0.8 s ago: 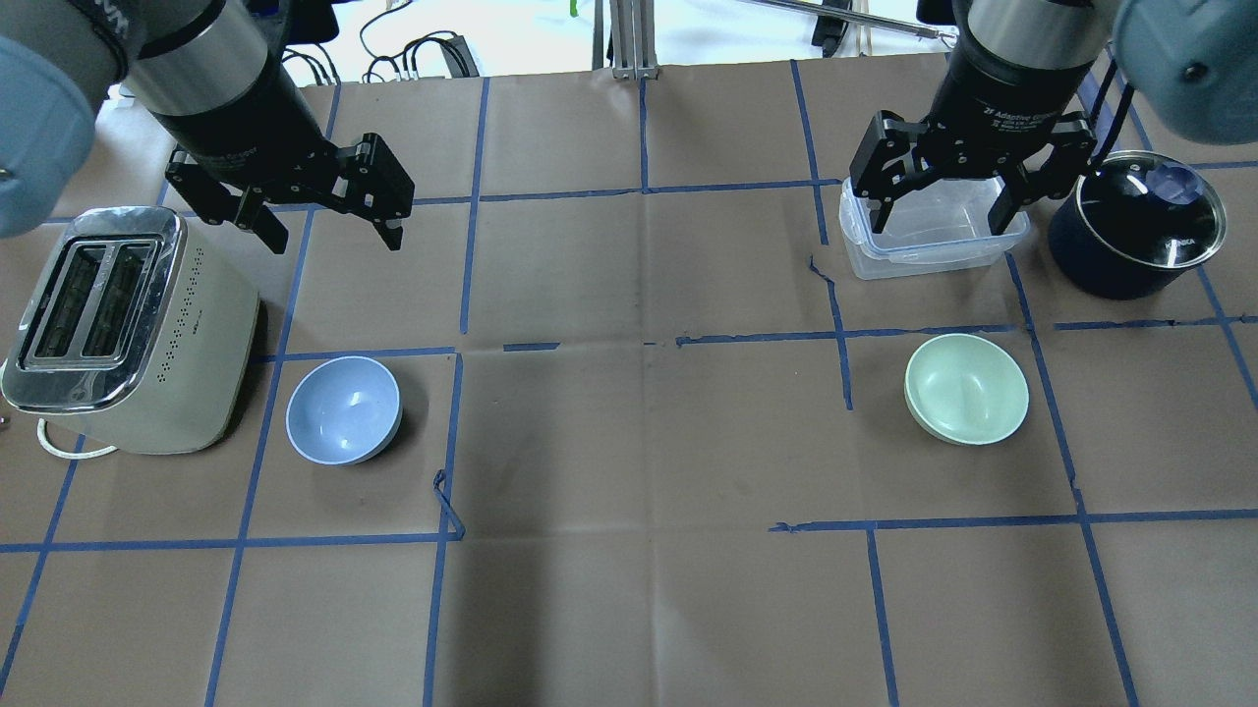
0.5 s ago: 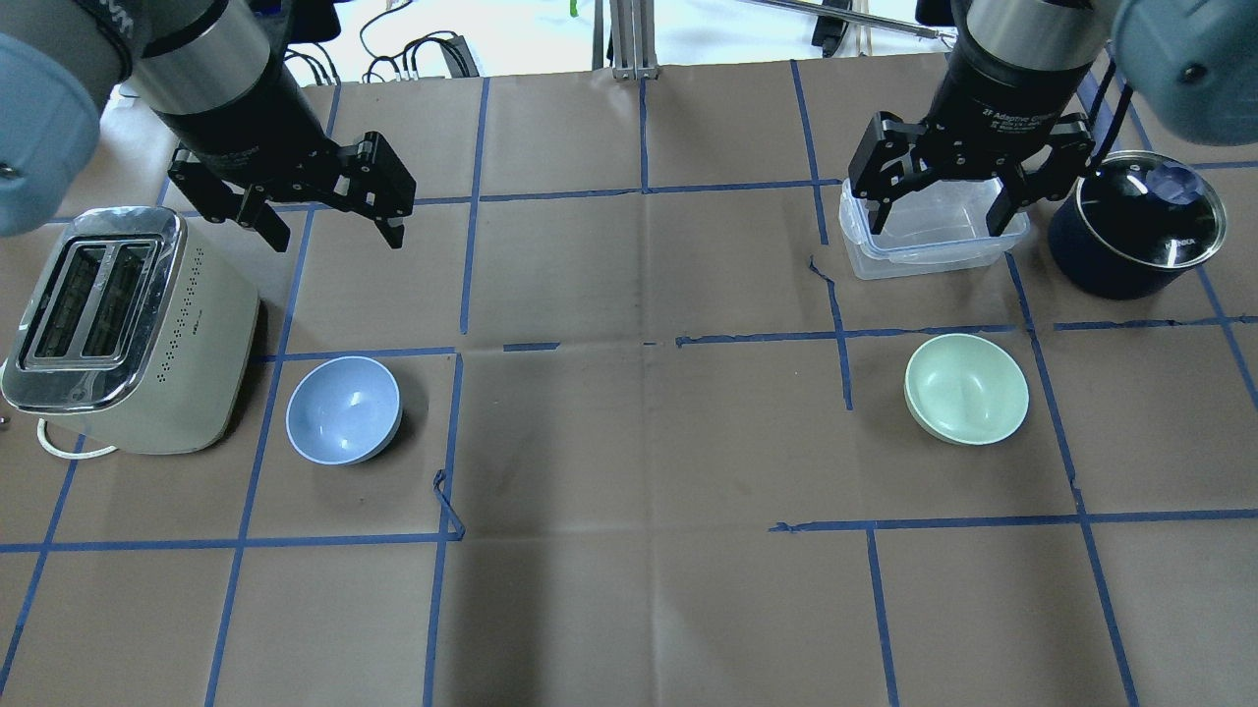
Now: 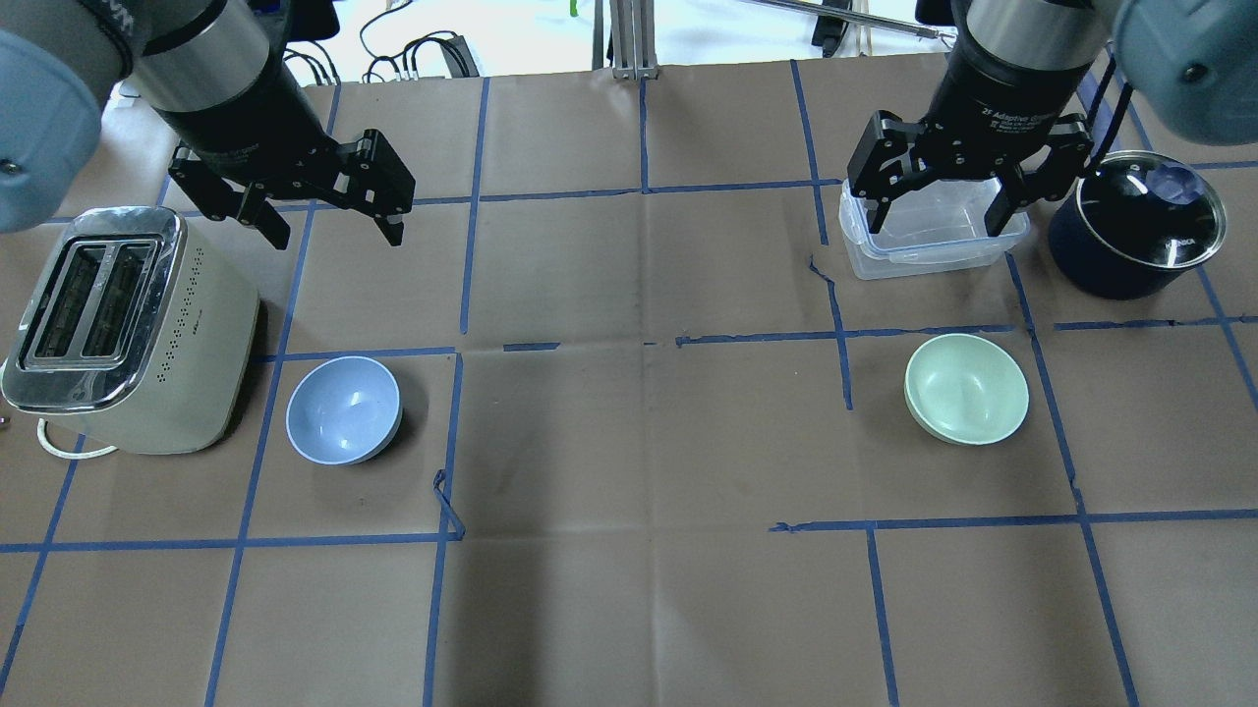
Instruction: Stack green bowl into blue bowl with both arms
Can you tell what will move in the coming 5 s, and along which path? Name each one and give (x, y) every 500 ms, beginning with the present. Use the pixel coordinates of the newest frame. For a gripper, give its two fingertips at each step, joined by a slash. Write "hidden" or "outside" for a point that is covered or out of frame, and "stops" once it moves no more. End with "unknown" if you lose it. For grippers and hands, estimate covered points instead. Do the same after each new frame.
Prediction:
blue bowl: (344, 410) (344, 410) (344, 410) (344, 410) (345, 410) (353, 407) (419, 357) hidden hidden (645, 322) (645, 322)
green bowl: (965, 389) (965, 389) (965, 389) (965, 389) (965, 389) (965, 389) (965, 389) (979, 389) (1009, 341) (1042, 288) (1021, 248)
robot's left gripper: (288, 240)/(394, 236) (295, 275)/(392, 270) (344, 358)/(422, 353) (371, 397)/(440, 394) (389, 399)/(422, 398) (402, 395)/(405, 395) (461, 346)/(465, 346) (611, 297)/(614, 297) (673, 308)/(676, 309) (668, 316)/(697, 319) (595, 274)/(673, 281)
robot's right gripper: (870, 228)/(976, 233) (901, 224)/(1008, 230) (1035, 217)/(1140, 220) (1087, 285)/(1179, 289) (1025, 366)/(1103, 365) (982, 414)/(1053, 412) (989, 396)/(1057, 394) (1017, 390)/(1021, 390) (1052, 331)/(1055, 331) (1104, 267)/(1108, 267) (1090, 250)/(1093, 250)

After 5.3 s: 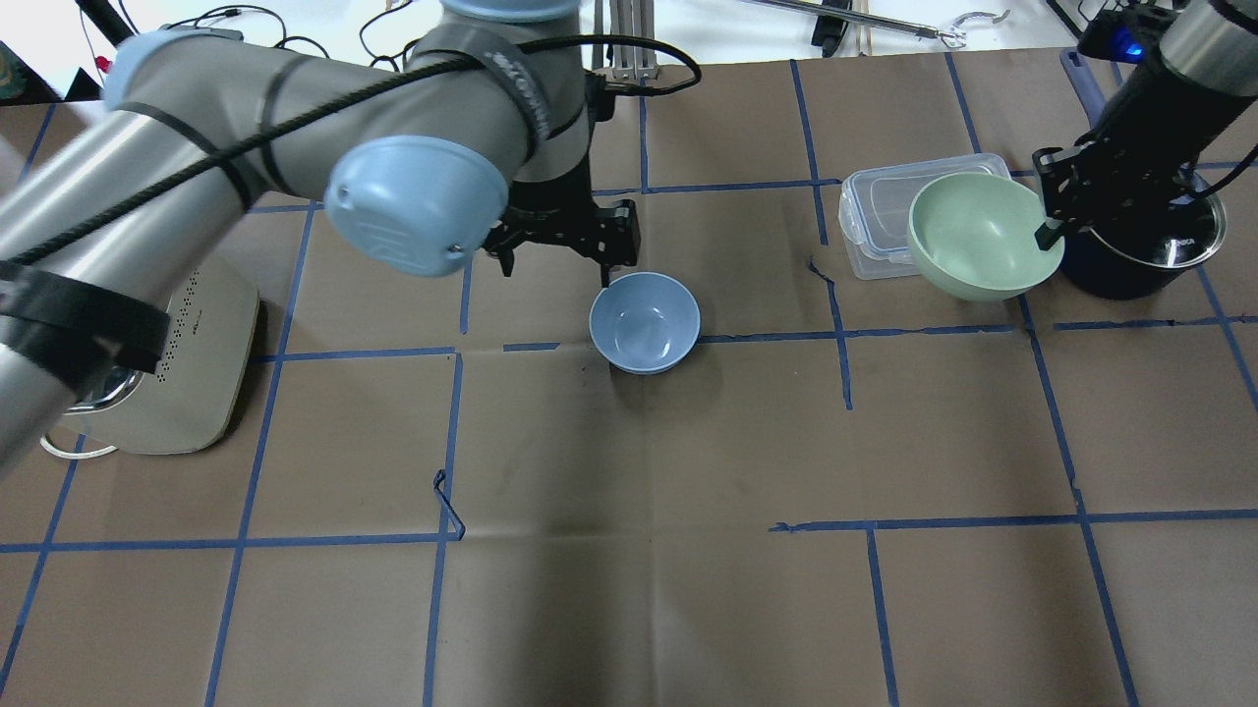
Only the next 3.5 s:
green bowl: (985, 236) (816, 230) (698, 239) (643, 292) (643, 311) stops
robot's left gripper: (513, 264)/(601, 273) (337, 278)/(441, 284) (309, 275)/(414, 276) (307, 262)/(413, 263) stops
robot's right gripper: (1035, 245)/(1038, 246) (869, 240)/(873, 241) (720, 260)/(723, 261) (690, 300)/(693, 301) (693, 320)/(697, 321) (683, 305)/(702, 310) (679, 232)/(756, 252) (809, 217)/(905, 229)

